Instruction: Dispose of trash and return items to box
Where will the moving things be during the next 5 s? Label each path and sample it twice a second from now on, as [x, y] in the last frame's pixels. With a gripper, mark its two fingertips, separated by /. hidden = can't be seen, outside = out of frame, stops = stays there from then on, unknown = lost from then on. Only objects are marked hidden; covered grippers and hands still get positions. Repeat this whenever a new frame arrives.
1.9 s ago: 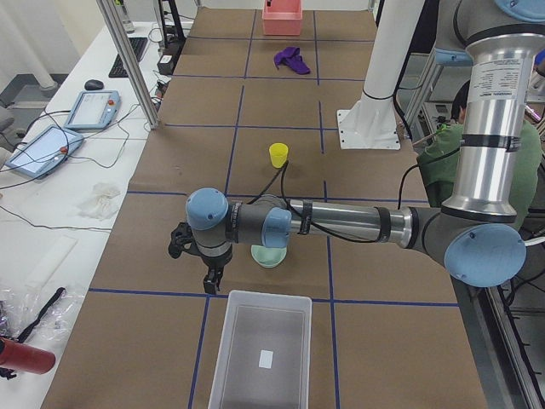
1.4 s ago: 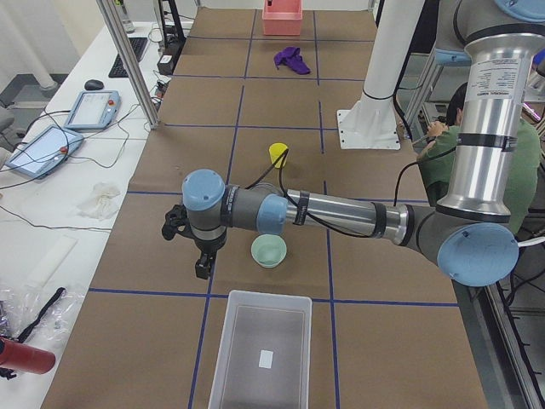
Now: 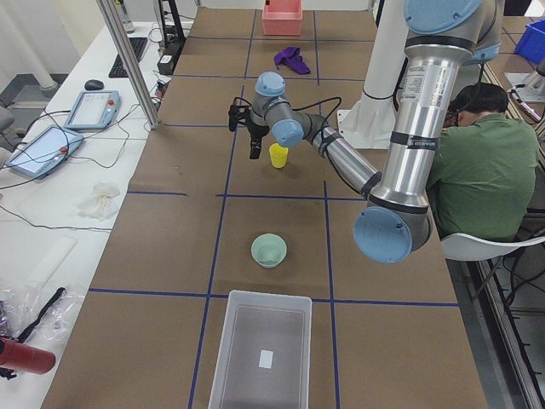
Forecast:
yellow cup: [278, 155] [278, 155] [278, 155] [278, 154] [277, 151] [276, 149] [265, 147] [247, 146] [229, 147] [214, 160] [198, 182]
robot's left gripper: [251, 159]/[253, 139] [265, 158]/[264, 140] [273, 162]/[273, 145] [278, 166]/[278, 150] [278, 168]/[278, 156] [278, 160]/[278, 160] [269, 145]/[269, 145] [249, 140]/[249, 139] [225, 151]/[225, 150] [205, 166]/[205, 165] [190, 182]/[190, 181]
robot's right gripper: [268, 7]/[269, 1] [268, 7]/[269, 2] [268, 7]/[269, 2] [268, 7]/[269, 2] [268, 7]/[269, 2] [268, 6]/[269, 2] [268, 11]/[269, 6] [273, 27]/[274, 22] [281, 44]/[284, 37] [290, 52]/[293, 45] [295, 57]/[296, 51]

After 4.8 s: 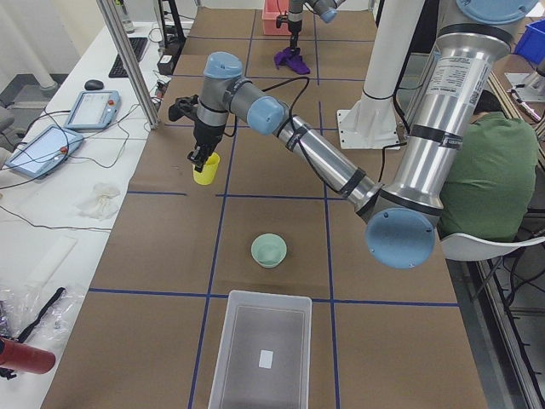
yellow cup: [205, 168] [188, 201] [198, 236] [223, 271] [248, 306] [257, 313] [264, 317] [269, 321] stops
purple cloth: [292, 60] [292, 60] [287, 52] [279, 39] [271, 26] [267, 21] [263, 17] [260, 14] stops
robot's left gripper: [198, 172]/[199, 171] [178, 203]/[178, 203] [168, 250]/[169, 249] [199, 296]/[200, 295] [241, 319]/[242, 318] [260, 329]/[260, 328] [264, 328]/[264, 326] [266, 329]/[266, 328] [263, 329]/[265, 321] [244, 314]/[257, 286] [232, 276]/[246, 249]
robot's right gripper: [293, 56]/[295, 48] [296, 56]/[296, 54] [290, 46]/[290, 46] [282, 29]/[282, 29] [273, 10]/[273, 10] outside outside outside stops

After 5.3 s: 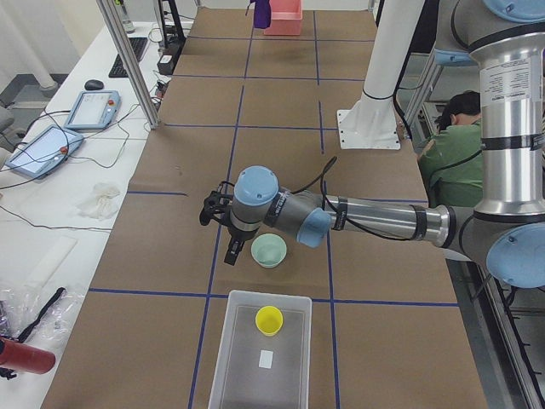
purple cloth: [261, 11] [264, 6] [267, 5] [270, 3] [273, 3] [277, 3] [281, 11] [283, 15] stops
robot's left gripper: [231, 259]/[243, 232] [250, 261]/[257, 236] [260, 275]/[266, 251] [264, 275]/[267, 260] [263, 263]/[263, 263] [271, 238]/[271, 238] [268, 237]/[268, 236] [253, 251]/[253, 250] [243, 292]/[244, 291] [252, 352]/[252, 351] [269, 388]/[269, 387]

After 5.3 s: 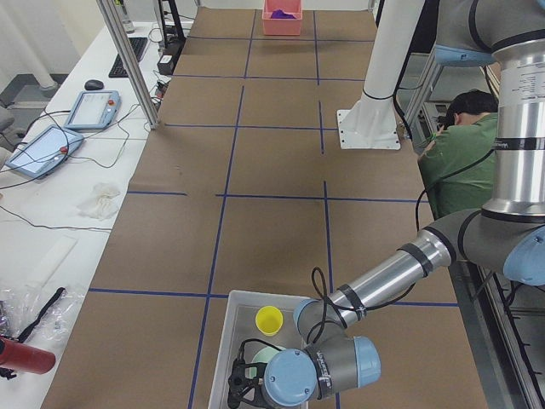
light green bowl: [270, 365] [275, 388] stops
robot's left gripper: [271, 397]/[271, 396] outside/[264, 390] [224, 377]/[235, 337] [215, 320]/[231, 290] [222, 285]/[232, 257] [230, 288]/[240, 260] [242, 300]/[251, 270] stops
robot's right gripper: outside [277, 4]/outside [277, 5]/outside [278, 6]/outside [276, 7]/[277, 0] [265, 9]/[265, 3] [261, 9]/[262, 4] [263, 10]/[264, 4] [271, 9]/[272, 4] stops

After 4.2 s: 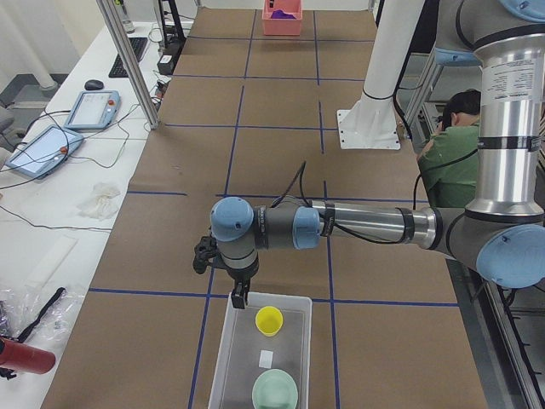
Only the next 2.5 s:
robot's left gripper: [244, 303]/[251, 272] [244, 303]/[251, 271] [236, 302]/[245, 270] [220, 301]/[230, 269] stops

